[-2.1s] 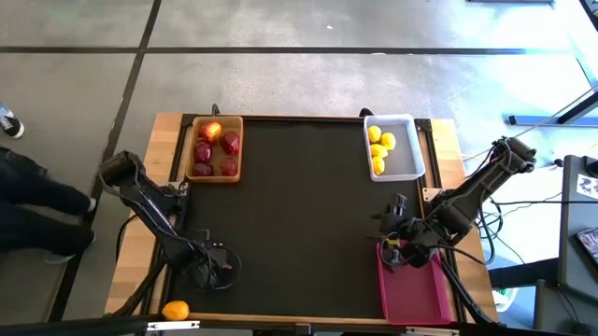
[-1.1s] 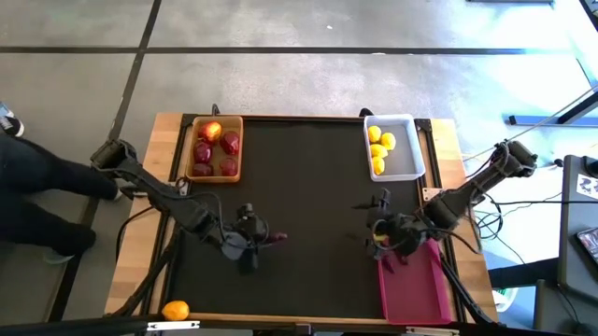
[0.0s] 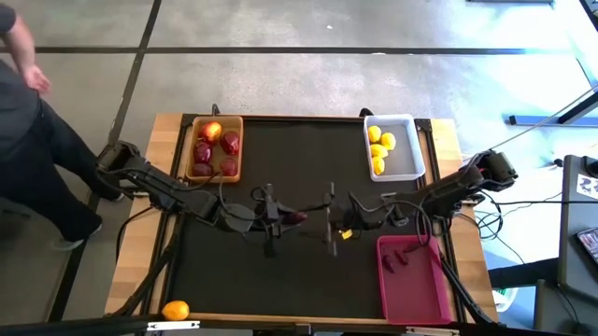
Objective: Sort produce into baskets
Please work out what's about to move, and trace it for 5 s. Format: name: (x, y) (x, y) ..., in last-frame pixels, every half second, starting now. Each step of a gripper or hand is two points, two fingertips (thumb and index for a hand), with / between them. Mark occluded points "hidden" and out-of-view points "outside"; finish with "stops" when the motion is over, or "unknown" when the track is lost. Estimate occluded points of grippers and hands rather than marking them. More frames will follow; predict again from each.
long purple eggplant: (291, 218) (294, 219) (311, 227) (327, 235) hidden hidden hidden hidden hidden hidden (406, 249)
left gripper: (301, 224)/(299, 213) (303, 226)/(301, 214) (290, 230)/(288, 215) (278, 233)/(275, 215) (277, 232)/(273, 214) (278, 231)/(273, 214) (278, 231)/(273, 214) (278, 232)/(273, 214) (275, 239)/(272, 221) (257, 268)/(261, 251) (220, 291)/(235, 279)
right gripper: (296, 211)/(297, 234) (294, 214)/(295, 226) (307, 221)/(308, 232) (320, 229)/(322, 239) (369, 242)/(371, 250) (394, 246)/(394, 256) (399, 245)/(396, 256) (395, 242)/(392, 258) (384, 236)/(381, 257) (361, 223)/(360, 243) (356, 217)/(356, 236)
human hand on the left: (50, 84)/(46, 93) (28, 75)/(28, 84) (25, 75)/(25, 85) (21, 75)/(23, 86) stops

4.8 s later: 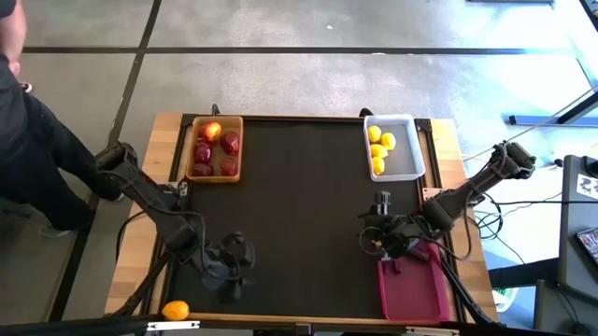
orange citrus fruit: (176, 311) (176, 311) hidden hidden hidden hidden (204, 293) (242, 262) (285, 231) (302, 219) (308, 215)
left gripper: (239, 285)/(249, 269) (192, 301)/(212, 295) (177, 306)/(199, 304) (166, 311)/(188, 311) (166, 311)/(187, 311) (167, 309)/(187, 311) (190, 301)/(207, 293) (240, 272)/(249, 255) (286, 239)/(285, 221) (301, 227)/(300, 210) (307, 224)/(306, 206)
right gripper: (357, 217)/(356, 236) (355, 217)/(355, 235) (355, 215)/(355, 234) (355, 214)/(355, 233) (355, 214)/(355, 233) (355, 215)/(355, 233) (355, 216)/(355, 234) (351, 207)/(350, 233) (335, 200)/(333, 224) (315, 201)/(313, 225) (306, 204)/(304, 226)
human hand on the left: (20, 73)/(21, 84) (19, 72)/(20, 83) (20, 73)/(22, 84) (22, 74)/(24, 85) (24, 74)/(25, 86) (31, 78)/(28, 89) (57, 30)/(38, 28) (51, 20)/(82, 24) (96, 117)/(97, 129) (138, 108)/(135, 119) (171, 68)/(167, 80)

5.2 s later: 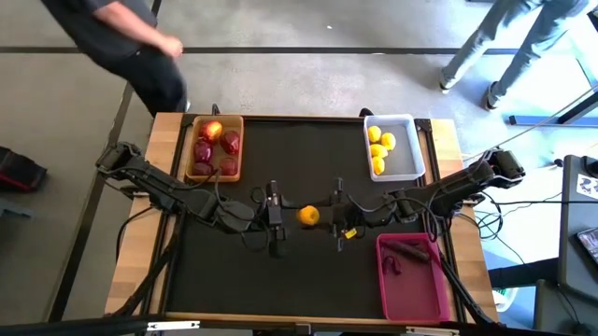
orange citrus fruit: (308, 216) (314, 210) (352, 181) (377, 154) hidden hidden hidden hidden (392, 159) stops
left gripper: (306, 226)/(306, 206) (302, 228)/(303, 204) (297, 228)/(294, 205) (295, 227)/(291, 205) (295, 227)/(291, 204) (295, 227)/(291, 204) (295, 224)/(292, 208) (295, 220)/(294, 214) (295, 218)/(294, 215) (274, 208)/(273, 206) (255, 200)/(254, 198)
right gripper: (305, 205)/(304, 226) (311, 200)/(309, 222) (347, 174)/(346, 192) (374, 148)/(371, 163) (388, 144)/(382, 160) (394, 148)/(385, 167) (385, 150)/(377, 169) (369, 152)/(364, 170) (359, 175)/(358, 182) (361, 188)/(361, 192) (367, 195)/(367, 198)
human hand on the left: (182, 44)/(178, 56) (208, 59)/(203, 69) (258, 23)/(252, 34) outside outside outside outside outside outside outside outside
human hand on the right: outside outside outside (522, 5)/(529, 9) (502, 18)/(507, 24) (487, 31)/(491, 38) outside outside outside outside outside

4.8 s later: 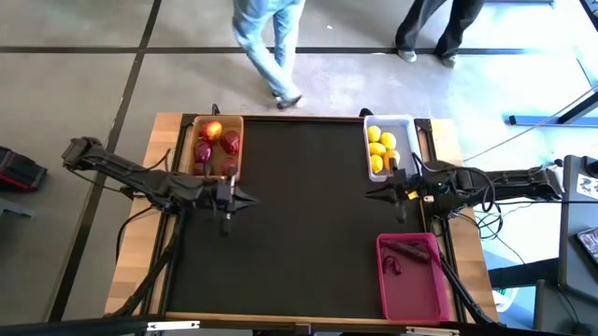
left gripper: (261, 203)/(260, 201) (246, 197)/(245, 195) (236, 192)/(235, 190) (237, 190)/(236, 188) (237, 186)/(236, 184) stops

